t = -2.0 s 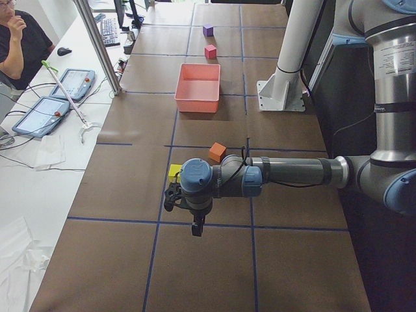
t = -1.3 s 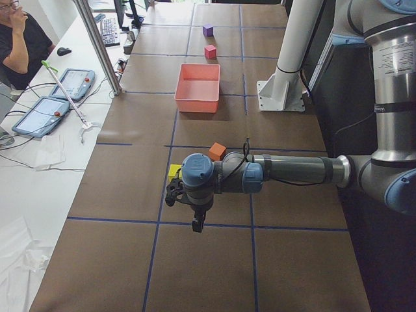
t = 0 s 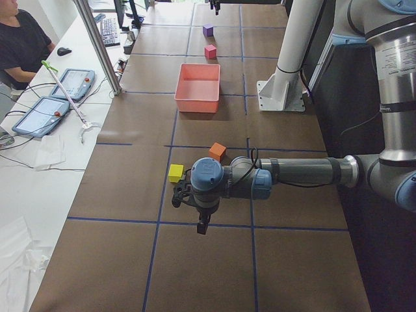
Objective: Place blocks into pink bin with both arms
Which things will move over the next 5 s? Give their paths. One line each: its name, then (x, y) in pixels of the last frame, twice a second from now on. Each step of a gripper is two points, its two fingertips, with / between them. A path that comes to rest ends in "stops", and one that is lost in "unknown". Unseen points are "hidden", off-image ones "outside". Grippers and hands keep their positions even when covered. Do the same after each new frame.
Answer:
purple block: (208, 30) (208, 30) (208, 30) (208, 30) (208, 30) (208, 33) (208, 38) (208, 43) (208, 52) (206, 63) (202, 75)
robot's left gripper: (204, 229)/(210, 205) (205, 225)/(210, 202) (204, 224)/(209, 201) (204, 224)/(209, 200) (204, 224)/(209, 200) (204, 223)/(209, 200) (200, 216)/(205, 194) (188, 186)/(195, 167) (192, 160)/(199, 144) (198, 146)/(205, 132) (206, 150)/(213, 137)
robot's right gripper: (218, 15)/(213, 10) (215, 23)/(210, 18) (213, 28)/(208, 23) (211, 32)/(206, 27) (211, 33)/(206, 28) (210, 33)/(207, 29) (207, 30)/(204, 27) (209, 45)/(206, 42) (207, 64)/(207, 60) (204, 73)/(205, 69) (205, 68)/(206, 62)

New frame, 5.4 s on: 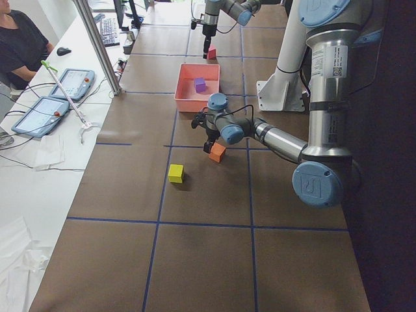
orange block: (217, 152) (218, 151) (218, 151) (214, 121) (210, 90) (206, 82) (203, 86) (202, 91) (202, 94) (202, 94) hidden
robot's left gripper: (210, 153)/(218, 141) (215, 155)/(222, 143) (216, 154)/(220, 146) (214, 123)/(217, 115) (210, 87)/(211, 79) (203, 84)/(203, 76) (203, 89)/(203, 82) (204, 91)/(204, 82) (204, 86)/(205, 73) (202, 86)/(202, 72) (192, 99)/(194, 85)
robot's right gripper: (206, 57)/(207, 51) (205, 47)/(207, 41) (207, 43)/(207, 36) (208, 42)/(206, 35) (209, 44)/(205, 36) (210, 46)/(204, 39) (212, 51)/(206, 43) (214, 53)/(207, 45) (214, 55)/(207, 48) (214, 55)/(209, 50) (210, 46)/(206, 42)

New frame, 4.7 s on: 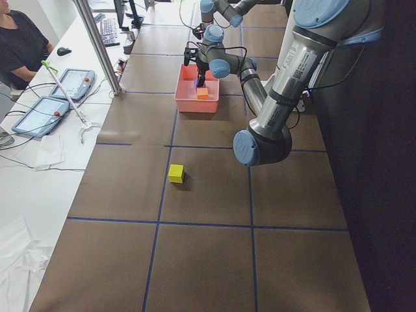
red block: hidden hidden (204, 51) (210, 73) (211, 83) (210, 85) (210, 85) hidden hidden hidden hidden
yellow block: (176, 174) (176, 174) (176, 174) (176, 174) (176, 174) (176, 174) (176, 174) (177, 155) (178, 124) (179, 94) (193, 80)
robot's left gripper: (198, 87)/(199, 73) (187, 111)/(191, 97) (178, 137)/(186, 123) (173, 157)/(181, 143) (169, 171)/(177, 157) (170, 180)/(175, 164) (172, 179)/(176, 163) (179, 180)/(183, 165) (177, 159)/(180, 149) (181, 101)/(181, 92) (198, 85)/(197, 76)
robot's right gripper: (213, 52)/(209, 48) (206, 45)/(204, 41) (205, 58)/(204, 54) (212, 70)/(211, 66) (212, 68)/(210, 61) (212, 59)/(211, 53) (212, 57)/(211, 51) (214, 52)/(213, 47) (215, 48)/(214, 43) (213, 43)/(213, 38) (213, 43)/(212, 37)

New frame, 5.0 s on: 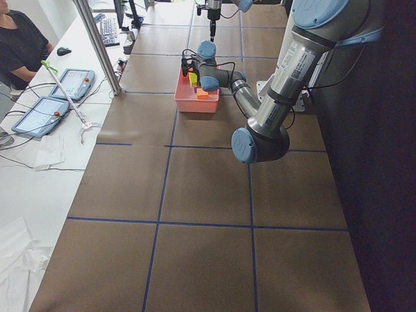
yellow block: (194, 79) (202, 87) (209, 96) hidden hidden (211, 99) stops
robot's left gripper: (199, 86)/(198, 76) (208, 91)/(207, 81) (209, 92)/(207, 77) (201, 106)/(201, 90) (192, 144)/(198, 128) (189, 172)/(197, 155) (199, 207)/(206, 185) (209, 223)/(212, 200) stops
robot's right gripper: (213, 43)/(212, 37) (213, 43)/(213, 37) (212, 42)/(212, 36) (210, 30)/(209, 24) (212, 13)/(211, 8) (213, 5)/outside (217, 4)/outside stops

